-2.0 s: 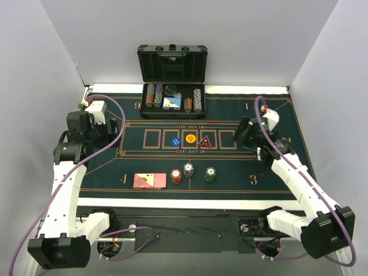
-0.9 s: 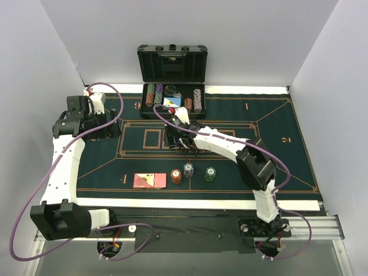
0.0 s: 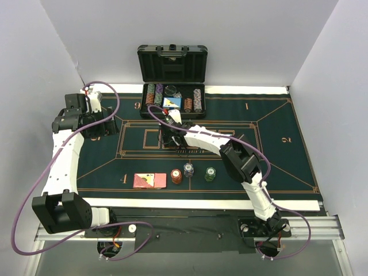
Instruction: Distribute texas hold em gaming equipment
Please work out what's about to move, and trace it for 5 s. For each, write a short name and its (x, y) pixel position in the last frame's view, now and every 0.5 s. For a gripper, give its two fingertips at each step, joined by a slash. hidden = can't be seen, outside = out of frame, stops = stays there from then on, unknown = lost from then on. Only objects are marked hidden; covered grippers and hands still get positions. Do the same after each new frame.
blue round blind button: hidden hidden hidden hidden (158, 139) (155, 138) hidden hidden (137, 144) stops
right gripper: (168, 144)/(181, 141) (169, 144)/(178, 141) (154, 148)/(164, 144) (137, 153)/(152, 150) (150, 143)/(167, 142) (151, 141)/(163, 138) (151, 141)/(160, 137) (142, 145)/(151, 142) (136, 147)/(148, 143) (171, 132)/(190, 132) (180, 140)/(197, 140)

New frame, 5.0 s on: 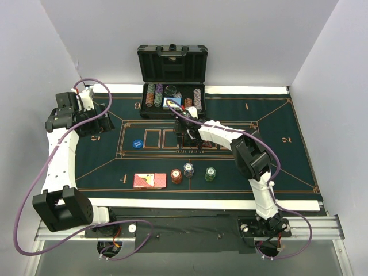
orange round blind button: hidden (190, 139) (204, 136) (229, 126) (239, 119) hidden (240, 119) stops
red and black triangular marker: (205, 142) (205, 142) (205, 142) (205, 142) (205, 142) (205, 142) (205, 142) (205, 142) (228, 154) (252, 171) (257, 171)
right gripper: (180, 140)/(197, 140) (185, 140)/(196, 139) (199, 136)/(208, 135) (225, 126)/(234, 125) (234, 118)/(244, 119) (221, 125)/(238, 128) (194, 140)/(212, 142) (200, 141)/(210, 142) (222, 153)/(232, 154) (247, 168)/(257, 170) (246, 164)/(265, 176)

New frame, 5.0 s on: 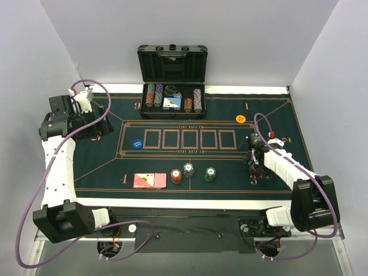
right gripper: (246, 163)/(265, 176) (215, 153)/(232, 160) (166, 176)/(184, 174) (164, 179)/(183, 175) (168, 179)/(182, 175) (169, 178)/(182, 175) (171, 177)/(181, 174) (171, 177)/(181, 174) (171, 178)/(181, 174) (167, 169)/(177, 165) (157, 149)/(167, 146)

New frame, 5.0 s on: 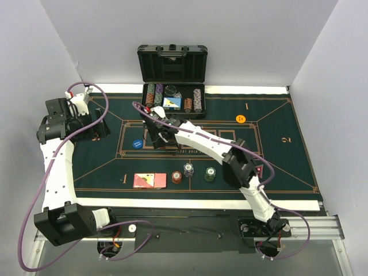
small stack of red chips: (177, 177) (177, 177) (177, 177) (177, 177) (177, 177) (177, 177) (177, 177) (177, 177) (177, 177) (177, 175) (178, 164)
right gripper: (156, 147)/(166, 144) (152, 146)/(162, 143) (150, 146)/(161, 143) (150, 147)/(164, 144) (159, 157)/(177, 153) (165, 178)/(183, 174) (165, 180)/(183, 175) (169, 179)/(183, 175) (172, 178)/(182, 175) (172, 176)/(182, 173) (173, 165)/(183, 161)

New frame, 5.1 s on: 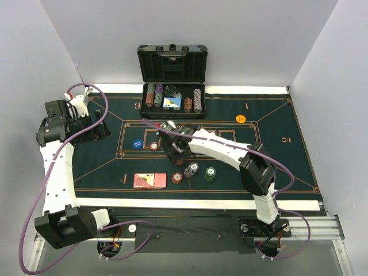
small stack of red chips: (179, 160) (225, 129) (249, 127) stops
right gripper: (174, 162)/(183, 158) (221, 128)/(230, 127) (244, 124)/(254, 126) (239, 122)/(251, 125) (220, 117)/(237, 121) (181, 152)/(199, 154) (164, 178)/(183, 176) (161, 184)/(181, 179) (161, 185)/(181, 179) (163, 183)/(181, 179) (164, 182)/(182, 179)

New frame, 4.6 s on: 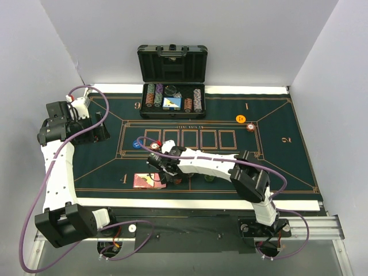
small stack of red chips: (177, 178) (177, 178) (177, 178) (177, 178) (177, 178) (177, 178) hidden (235, 155) (240, 164) stops
right gripper: (164, 183)/(182, 179) (164, 182)/(182, 179) (166, 182)/(182, 179) (167, 182)/(182, 179) (170, 182)/(182, 179) (174, 175)/(185, 173) (198, 160)/(208, 159) (230, 153)/(240, 154) (235, 161)/(245, 164) (223, 155)/(237, 160) (197, 151)/(215, 154)

